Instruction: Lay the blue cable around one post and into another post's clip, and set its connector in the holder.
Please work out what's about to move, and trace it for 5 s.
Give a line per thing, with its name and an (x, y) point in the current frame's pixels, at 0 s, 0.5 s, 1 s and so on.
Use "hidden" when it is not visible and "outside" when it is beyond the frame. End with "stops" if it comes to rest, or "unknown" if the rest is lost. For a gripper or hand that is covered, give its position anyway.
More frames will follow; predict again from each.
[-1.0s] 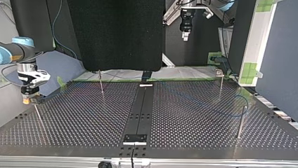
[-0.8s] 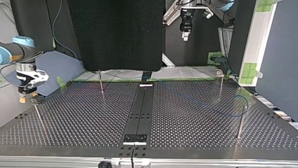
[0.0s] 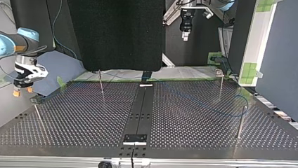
robot's left gripper: (184, 38) (185, 38) (185, 37) (180, 42) (180, 46) (183, 46) (184, 47) (187, 47) (192, 46) (198, 43) (203, 42)
robot's right gripper: (23, 92) (43, 86) (67, 77) (84, 74) (99, 68) (114, 62) (129, 55) (142, 47) (150, 41) (154, 34) (147, 36)

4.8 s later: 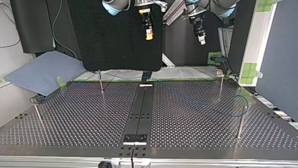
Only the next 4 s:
robot's right gripper: (150, 35) (144, 36) stops

